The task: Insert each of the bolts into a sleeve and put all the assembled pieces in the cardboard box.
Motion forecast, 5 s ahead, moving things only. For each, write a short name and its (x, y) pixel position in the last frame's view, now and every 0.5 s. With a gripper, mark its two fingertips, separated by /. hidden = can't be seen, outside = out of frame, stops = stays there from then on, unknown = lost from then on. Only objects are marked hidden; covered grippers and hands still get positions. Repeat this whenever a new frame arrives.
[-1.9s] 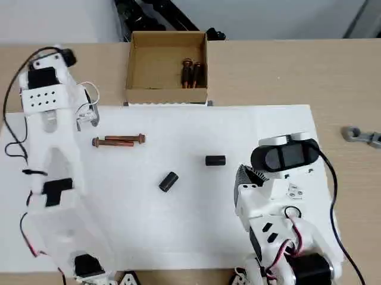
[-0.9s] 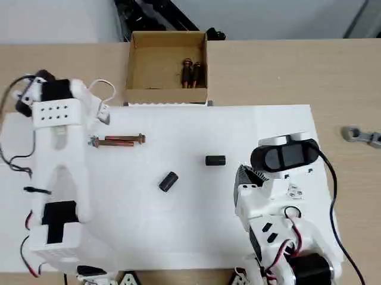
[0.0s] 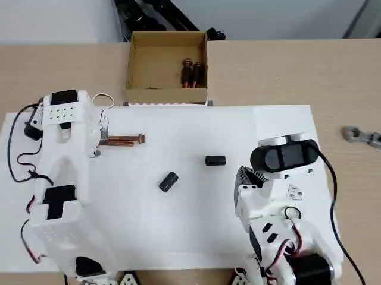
copper bolt: (113, 143) (113, 143) (113, 145) (111, 146) (102, 135) (83, 113) (69, 111) hidden hidden hidden hidden
copper bolt: (126, 138) (126, 138) (126, 140) (125, 143) (124, 146) stops
left gripper: (97, 155)/(105, 137) (99, 151)/(107, 134) (101, 154)/(107, 138) (99, 151)/(105, 139) (90, 134)/(96, 126) (74, 104)/(83, 101) (62, 108)/(75, 107) (58, 145)/(75, 144) (52, 163)/(69, 162) (45, 160)/(61, 159) (46, 161)/(61, 160)
right gripper: (240, 166)/(246, 166) (240, 166)/(246, 166) (240, 167)/(245, 167) (240, 167)/(245, 167) (240, 167)/(245, 167) (238, 164)/(243, 163) (208, 156)/(215, 151) (174, 166)/(189, 156) (158, 176)/(181, 166) (151, 183)/(176, 173) (148, 182)/(175, 180)

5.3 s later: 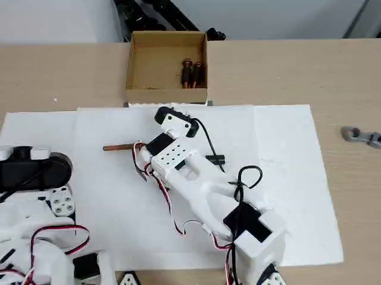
copper bolt: hidden hidden hidden hidden hidden (72, 87) (94, 83) (130, 77) (164, 73) (192, 77) (192, 76)
black sleeve: (168, 182) (168, 180) (168, 180) hidden hidden (198, 148) (195, 142) (189, 132) (186, 125) (192, 134) hidden
left gripper: (46, 162)/(62, 160) (46, 162)/(62, 160) (43, 161)/(59, 159) (32, 152)/(48, 149) (45, 125)/(61, 122) (59, 98)/(75, 94) (86, 83)/(103, 79) (123, 76)/(140, 72) (158, 71)/(176, 67) (185, 76)/(203, 72) (185, 76)/(204, 72)
right gripper: (146, 181)/(174, 185) (151, 179)/(174, 184) (152, 173)/(174, 178) (163, 164)/(177, 161) (174, 157)/(188, 152) (184, 151)/(200, 143) (186, 142)/(201, 133) (181, 132)/(196, 123) (178, 126)/(193, 117) (183, 137)/(199, 126) (185, 138)/(200, 128)

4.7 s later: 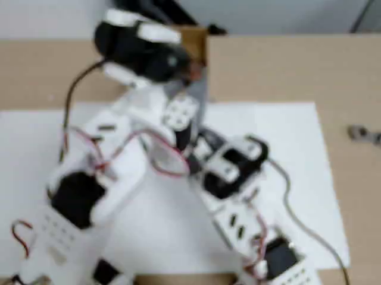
copper bolt: (193, 75) (192, 76) (199, 83) (200, 85) (200, 88) (200, 88) (193, 87) (197, 91) (196, 106) (195, 116) (203, 113)
left gripper: (186, 75)/(204, 71) (185, 76)/(204, 72) (192, 83)/(211, 80) (193, 85)/(211, 82) (193, 87)/(211, 85) (193, 87)/(211, 85) (186, 86)/(204, 85) (190, 90)/(207, 91) (189, 102)/(207, 103) (187, 106)/(215, 116) (188, 96)/(214, 106)
right gripper: (185, 138)/(200, 128) (185, 138)/(201, 128) (187, 140)/(203, 128) (187, 140)/(203, 128) (187, 140)/(203, 128) (187, 140)/(203, 128) (186, 138)/(202, 128) (187, 139)/(203, 128) (188, 139)/(204, 128) (189, 139)/(205, 129) (195, 123)/(211, 113)

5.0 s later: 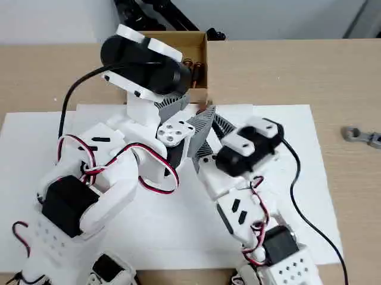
copper bolt: (203, 113) (198, 95) (195, 84) hidden (177, 66) (169, 69) (155, 74) (153, 75) stops
black sleeve: hidden hidden (188, 77) (177, 55) (176, 58) (168, 66) (154, 72) (152, 73) (149, 73) stops
left gripper: (188, 96)/(214, 106) (141, 82)/(157, 87) (98, 87)/(109, 88) (83, 110)/(94, 111) (83, 116)/(93, 117) (91, 122)/(101, 124) (105, 131)/(114, 134) (111, 128)/(116, 140) (117, 125)/(119, 145) (122, 126)/(121, 149) (124, 132)/(124, 149)
right gripper: (195, 123)/(211, 113) (188, 103)/(205, 95) (178, 75)/(194, 69) (169, 53)/(183, 49) (169, 58)/(183, 54) (172, 62)/(189, 59) (175, 61)/(198, 58) (208, 86)/(224, 83) (240, 111)/(251, 108) (259, 129)/(267, 126) (258, 135)/(265, 133)

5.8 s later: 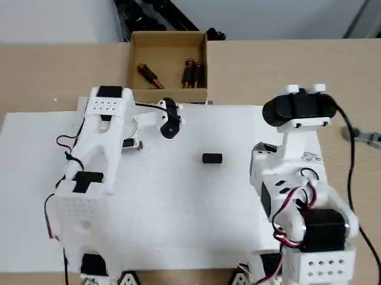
copper bolt: (123, 145) (118, 134) (115, 101) hidden hidden hidden hidden hidden hidden (69, 138) (69, 138)
left gripper: (129, 141)/(128, 150) (123, 129)/(123, 140) (110, 100)/(120, 107) (54, 125)/(69, 125) (51, 131)/(67, 131) (56, 137)/(72, 136) (63, 143)/(78, 141) (65, 144)/(80, 143) (63, 145)/(79, 143) (63, 139)/(78, 140) (64, 136)/(79, 138)
right gripper: (255, 145)/(262, 143) (255, 145)/(262, 143) (223, 141)/(232, 138) (211, 121)/(226, 129) (198, 134)/(209, 155) (196, 138)/(206, 160) (197, 139)/(206, 160) (197, 141)/(208, 163) stops

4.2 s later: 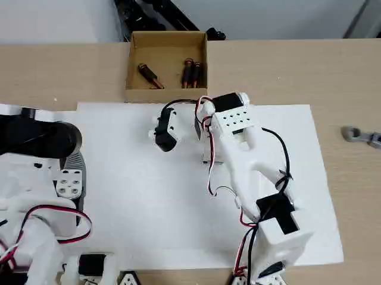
copper bolt: hidden (69, 138) (69, 138) (69, 138) (69, 137) hidden hidden hidden (118, 89) (118, 89) hidden
black sleeve: (213, 159) hidden hidden hidden hidden hidden (206, 112) (203, 117) (211, 121) (216, 151) (203, 149)
left gripper: (61, 144)/(76, 143) (64, 136)/(79, 138) (64, 136)/(79, 138) (64, 136)/(79, 138) (63, 135)/(78, 137) (67, 120)/(82, 121) (96, 98)/(111, 99) (109, 83)/(124, 83) (117, 74)/(133, 74) (117, 74)/(133, 74) (148, 79)/(163, 81)
right gripper: (199, 140)/(208, 162) (198, 143)/(208, 165) (199, 142)/(208, 163) (201, 136)/(208, 151) (211, 118)/(225, 108) (213, 118)/(228, 108) (197, 117)/(212, 106) (194, 122)/(209, 111) (198, 122)/(218, 114) (204, 152)/(222, 143) (193, 150)/(210, 141)

